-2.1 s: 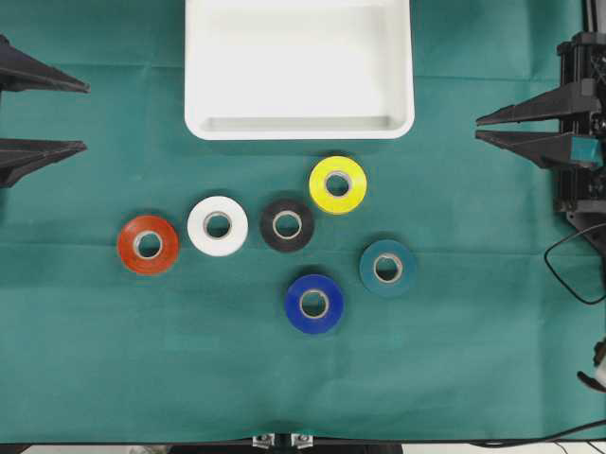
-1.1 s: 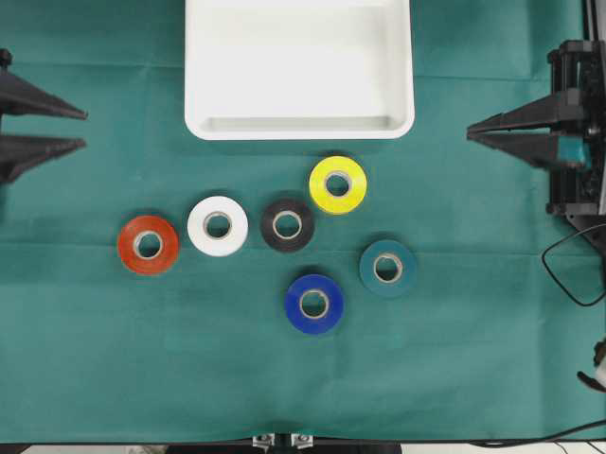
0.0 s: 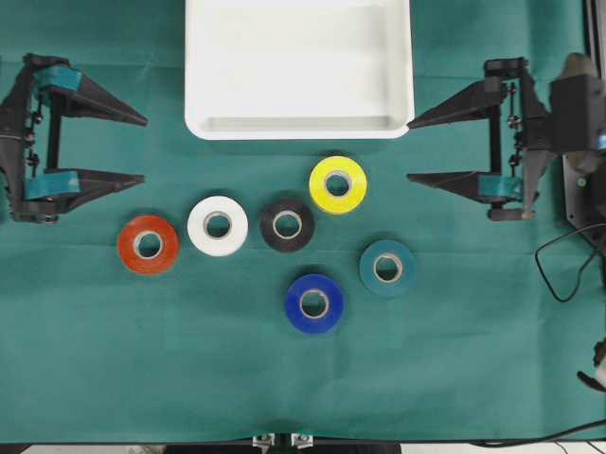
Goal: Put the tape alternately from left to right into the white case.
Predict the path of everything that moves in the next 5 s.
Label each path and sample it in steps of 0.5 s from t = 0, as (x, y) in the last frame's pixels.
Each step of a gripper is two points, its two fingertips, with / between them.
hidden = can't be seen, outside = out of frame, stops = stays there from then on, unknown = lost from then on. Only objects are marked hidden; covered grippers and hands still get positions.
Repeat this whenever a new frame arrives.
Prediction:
teal tape roll: (387, 268) (387, 268) (387, 268) (387, 268) (387, 268) (387, 268) (387, 268) (387, 268) (385, 265) (380, 261) (374, 252)
robot's left gripper: (146, 127)/(143, 180) (159, 142)/(158, 191) (163, 146)/(163, 194) (164, 151)/(163, 198) (164, 156)/(163, 203) (164, 160)/(162, 207) (164, 160)/(162, 207) (167, 163)/(166, 209) stops
robot's right gripper: (416, 181)/(415, 120) (392, 190)/(393, 133) (386, 191)/(388, 136) (390, 228)/(387, 172) (392, 263)/(386, 209) (389, 268)/(384, 216) (385, 269)/(384, 220) (383, 269)/(384, 221) (381, 251)/(382, 235) (375, 252)/(376, 236) (371, 249)/(372, 233)

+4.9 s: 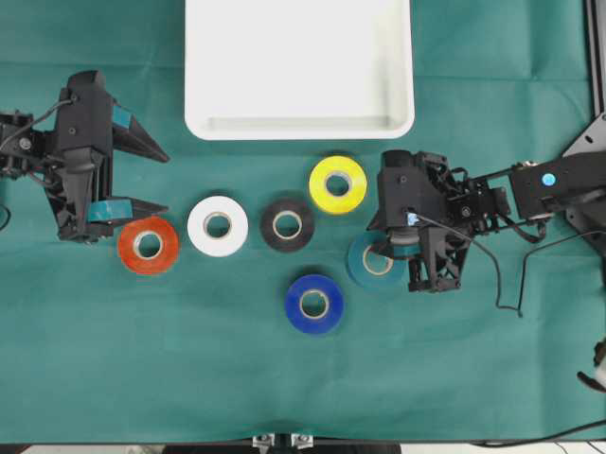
teal tape roll: (377, 259) (363, 220) (354, 129) (362, 77) (361, 42) (359, 42) stops
robot's right gripper: (372, 250)/(373, 233) (359, 206)/(361, 190) (354, 116)/(359, 100) (365, 66)/(372, 51) (363, 24)/(371, 10) (360, 18)/(368, 4) (351, 30)/outside (350, 42)/(373, 0) (359, 101)/(375, 53) (380, 153)/(387, 103) (381, 163)/(386, 111)

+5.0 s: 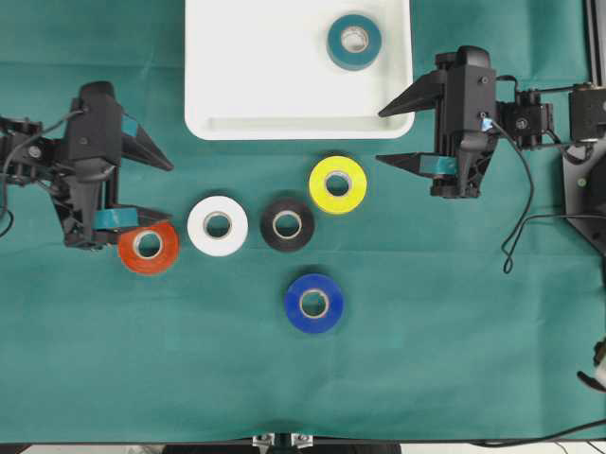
white tape roll: (218, 226) (218, 226) (218, 226) (218, 226) (218, 225) (220, 221) (218, 223) (214, 228) (219, 208) (241, 153) (262, 98)
robot's left gripper: (172, 172)/(170, 217) (187, 186)/(194, 226) (197, 192)/(208, 229) (205, 187)/(218, 223) (210, 188)/(223, 223) (217, 202)/(218, 206) (217, 202)/(218, 206) (210, 208)/(212, 212) (215, 198)/(216, 202) (243, 136)/(244, 141) (261, 72)/(262, 76)
robot's right gripper: (381, 163)/(386, 111) (380, 165)/(386, 115) (379, 169)/(385, 119) (379, 174)/(385, 125) stops

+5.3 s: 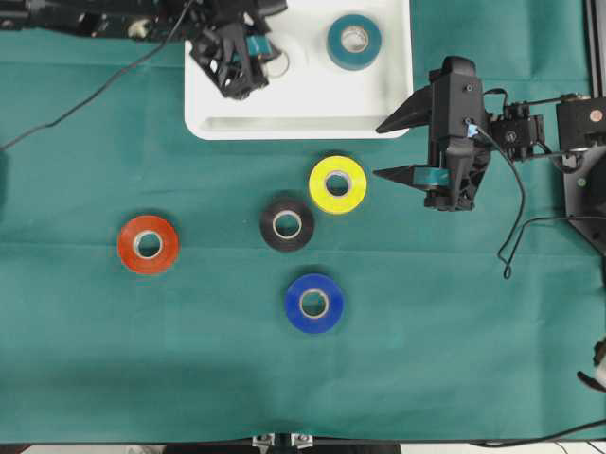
white tape roll: (276, 62) (280, 47) (285, 34) (288, 32) stops
robot's left gripper: (276, 45)/(277, 50) (286, 19)/(287, 24) (285, 2)/(291, 25) outside/(290, 48) (270, 6)/(281, 61) (273, 50)/(276, 108) (256, 95)/(253, 153) (232, 135)/(227, 192) (217, 150)/(214, 206) stops
robot's right gripper: (378, 177)/(384, 128) (378, 178)/(384, 129) (378, 178)/(383, 129) (378, 179)/(383, 130) (378, 179)/(384, 130) (378, 179)/(384, 130) (377, 179)/(383, 130) (378, 179)/(383, 130) (378, 179)/(383, 130) (377, 182)/(383, 133) (378, 219)/(377, 168)

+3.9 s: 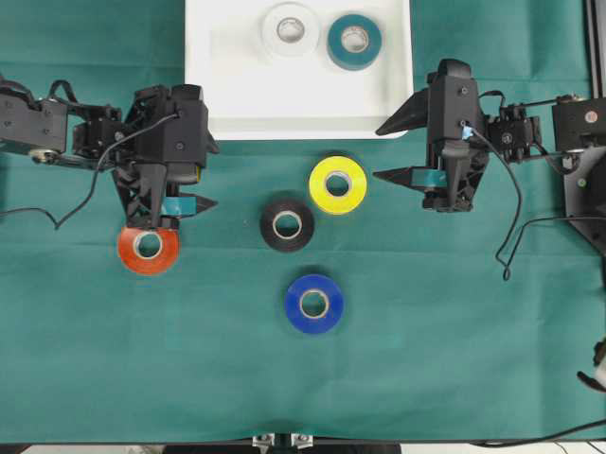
yellow tape roll: (338, 184) (338, 184) (338, 184) (338, 184) (338, 184) (338, 184) (338, 184) (338, 177) (337, 171) (335, 166) (337, 153)
robot's right gripper: (378, 179)/(383, 130) (377, 179)/(383, 131) (378, 217)/(377, 167) (363, 222)/(362, 173) (349, 222)/(350, 174) (337, 225)/(339, 179) (334, 220)/(337, 175) (334, 204)/(336, 186) (330, 203)/(332, 186) (324, 201)/(325, 182) (336, 181)/(338, 163)

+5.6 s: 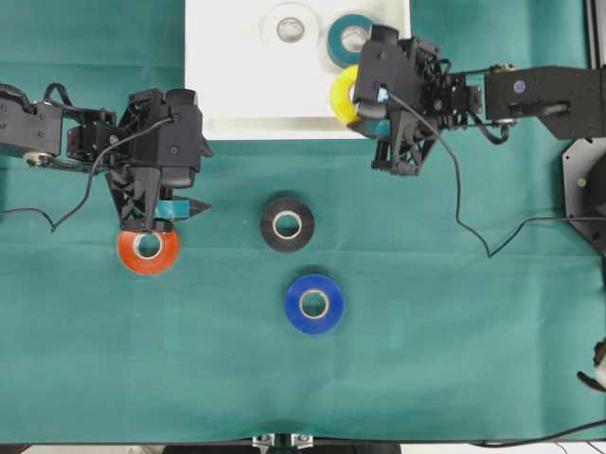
robot's left gripper: (212, 153)/(208, 209) (212, 153)/(208, 209) (212, 153)/(208, 209) (212, 153)/(208, 209) (212, 153)/(208, 209) (212, 153)/(208, 209) (212, 154)/(208, 209) (212, 153)/(208, 209) (212, 153)/(208, 209) (212, 158)/(208, 214) (189, 186)/(185, 240)
robot's right gripper: (351, 126)/(356, 109) (354, 112)/(359, 94) (355, 112)/(360, 95) (356, 130)/(371, 83) (356, 130)/(371, 83) (352, 138)/(365, 89) (350, 173)/(357, 123) (350, 207)/(351, 155) (352, 223)/(351, 170) stops

